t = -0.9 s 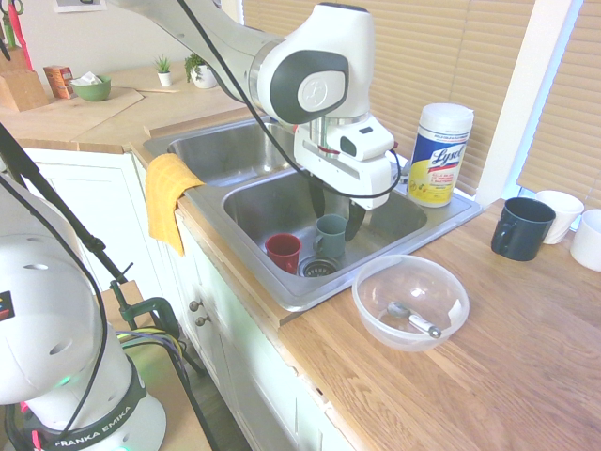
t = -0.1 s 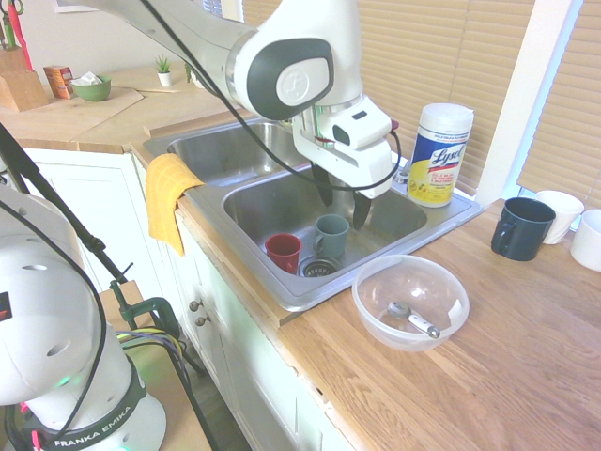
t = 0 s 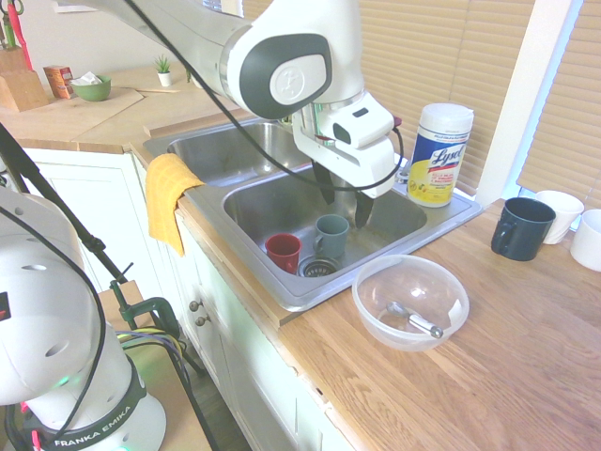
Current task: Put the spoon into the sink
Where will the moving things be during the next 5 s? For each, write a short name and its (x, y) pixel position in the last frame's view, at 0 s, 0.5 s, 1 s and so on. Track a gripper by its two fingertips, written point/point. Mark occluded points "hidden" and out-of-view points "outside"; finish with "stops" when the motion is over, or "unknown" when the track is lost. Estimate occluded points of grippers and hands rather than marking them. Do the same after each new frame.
metal spoon with white handle: (414, 319) (414, 319) (414, 319) (414, 319) (415, 321) (416, 324) (413, 319) (412, 318) (407, 315) (406, 298) (406, 281)
gripper: (364, 226)/(336, 204) (386, 239)/(353, 207) (415, 275)/(374, 239) (436, 291)/(388, 262) (451, 327)/(399, 299) (451, 332)/(398, 306) (446, 321)/(394, 298) (428, 326)/(390, 311) (419, 329)/(400, 321) (412, 325)/(411, 325) (418, 296)/(416, 295)

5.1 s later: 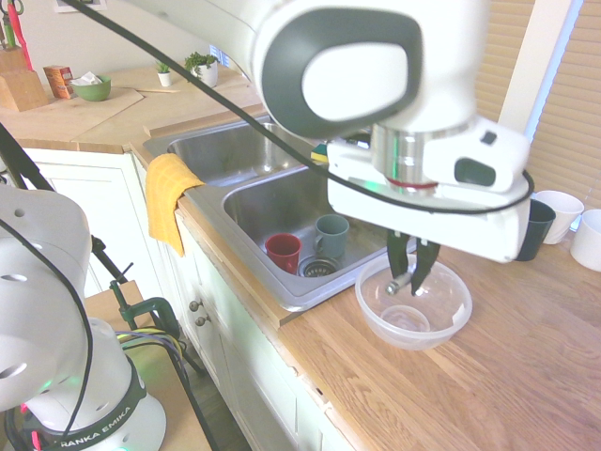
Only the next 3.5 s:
metal spoon with white handle: (406, 276) (345, 211) (334, 222) (337, 243) (336, 257) (340, 265) stops
gripper: (414, 282)/(412, 281) (347, 207)/(346, 207) (344, 225)/(343, 225) (344, 252)/(342, 252) (340, 270)/(339, 269) (343, 284)/(343, 284) (348, 287)/(347, 287) (348, 286)/(344, 285)

